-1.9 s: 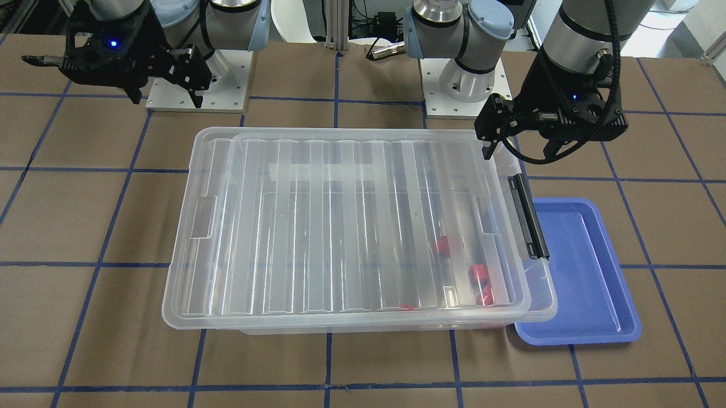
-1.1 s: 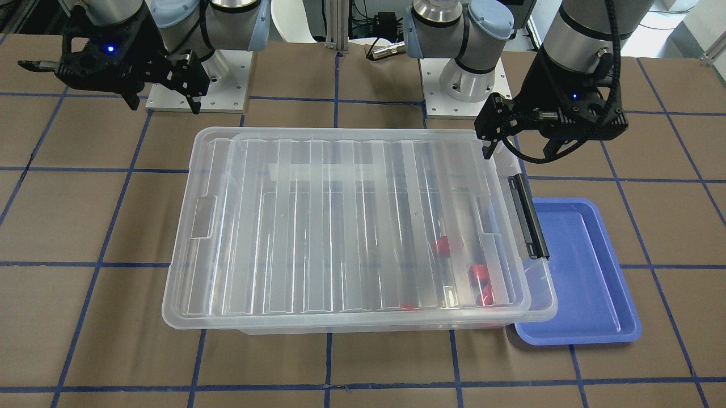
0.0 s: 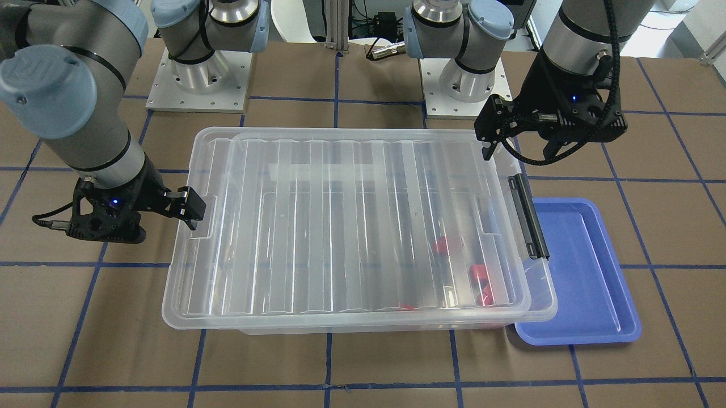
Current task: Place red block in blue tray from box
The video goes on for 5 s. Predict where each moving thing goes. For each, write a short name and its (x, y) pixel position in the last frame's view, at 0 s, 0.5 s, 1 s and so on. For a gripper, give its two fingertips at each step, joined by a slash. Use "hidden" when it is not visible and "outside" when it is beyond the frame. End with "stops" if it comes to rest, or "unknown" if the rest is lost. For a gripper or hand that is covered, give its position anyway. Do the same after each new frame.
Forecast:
clear plastic box lid: (346, 224) (344, 224) (342, 224) (331, 224) (311, 224) (291, 224) (279, 224) (268, 224) (257, 223) (252, 222) (251, 222)
robot's right gripper: (192, 224)/(140, 221) (192, 230)/(141, 228) (190, 233)/(139, 231) (175, 235)/(123, 234) (154, 236)/(101, 236) (129, 236)/(77, 237) (109, 235)/(57, 235) (100, 234)/(47, 234) (95, 233)/(42, 233) stops

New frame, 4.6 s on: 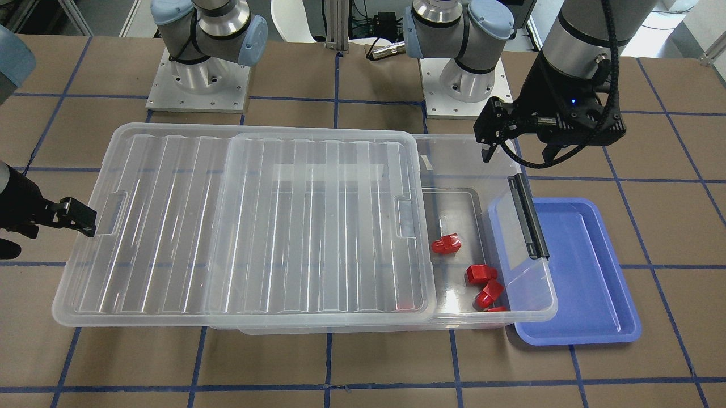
robot's left gripper: (542, 159)/(486, 158) (542, 160)/(486, 158) (533, 166)/(479, 154) (514, 194)/(470, 166) (494, 213)/(463, 180) (476, 222)/(454, 186) (470, 230)/(452, 195) (467, 235)/(450, 200) (462, 241)/(447, 206) (459, 246)/(446, 211) (459, 253)/(446, 218)
robot's right gripper: (91, 232)/(37, 232) (92, 229)/(40, 230) (94, 214)/(39, 215) (104, 161)/(48, 158) (138, 131)/(81, 127) (174, 117)/(119, 112) (178, 111)/(123, 106) (192, 104)/(139, 97) (199, 109)/(145, 102) (197, 116)/(142, 109) (197, 124)/(143, 117)

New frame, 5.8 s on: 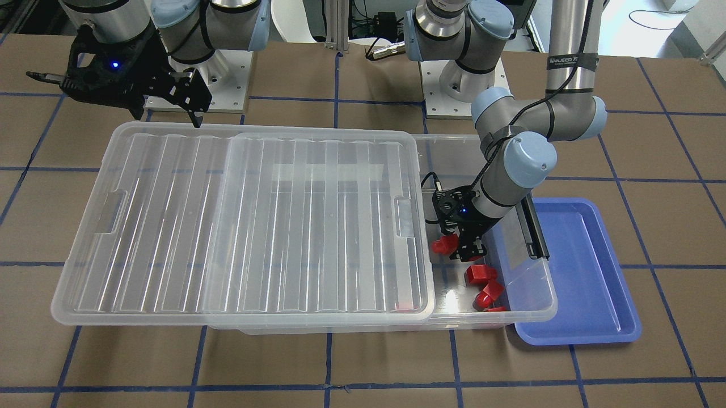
clear plastic box lid: (251, 222) (251, 222) (251, 222) (251, 222) (251, 222) (251, 222) (251, 222) (251, 222) (251, 222) (264, 223) (292, 224)
red block: (447, 244) (448, 244) (453, 244) (475, 234) (514, 209) (554, 202) (594, 208) (596, 229) (586, 246) (581, 257) (576, 262)
robot's left gripper: (452, 258)/(443, 231) (450, 255)/(445, 242) (456, 254)/(451, 241) (479, 245)/(472, 232) (511, 218)/(499, 205) (584, 191)/(567, 180) (621, 195)/(605, 187) (598, 230)/(584, 223) (588, 247)/(574, 241) (581, 258)/(568, 254) (585, 264)/(567, 259)
robot's right gripper: (197, 124)/(143, 116) (198, 124)/(144, 116) (195, 124)/(141, 117) (183, 127)/(128, 119) (118, 131)/(62, 126) (63, 140)/(7, 139) (56, 184)/(3, 186) (79, 194)/(31, 197) (90, 200)/(44, 203) (101, 202)/(55, 205) (130, 207)/(84, 208)

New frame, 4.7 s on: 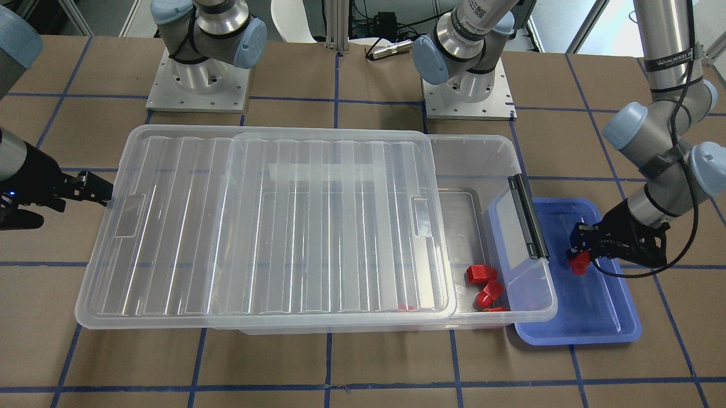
clear plastic box lid: (271, 223) (309, 224) (325, 224) (338, 224) (349, 224) stops
robot's left gripper: (579, 261)/(566, 257) (600, 264)/(570, 257) (631, 246)/(590, 239) (639, 215)/(591, 207) (587, 180)/(532, 176) (565, 168)/(510, 165) (555, 165)/(498, 163) (542, 155)/(485, 155) (550, 154)/(493, 155) stops
robot's right gripper: (112, 204)/(66, 206) (145, 209)/(100, 208) (176, 214)/(131, 211) (183, 216)/(138, 213) (171, 216)/(123, 213) (152, 173)/(98, 168) (194, 134)/(141, 126) (201, 126)/(147, 117) (199, 126)/(144, 117) stops

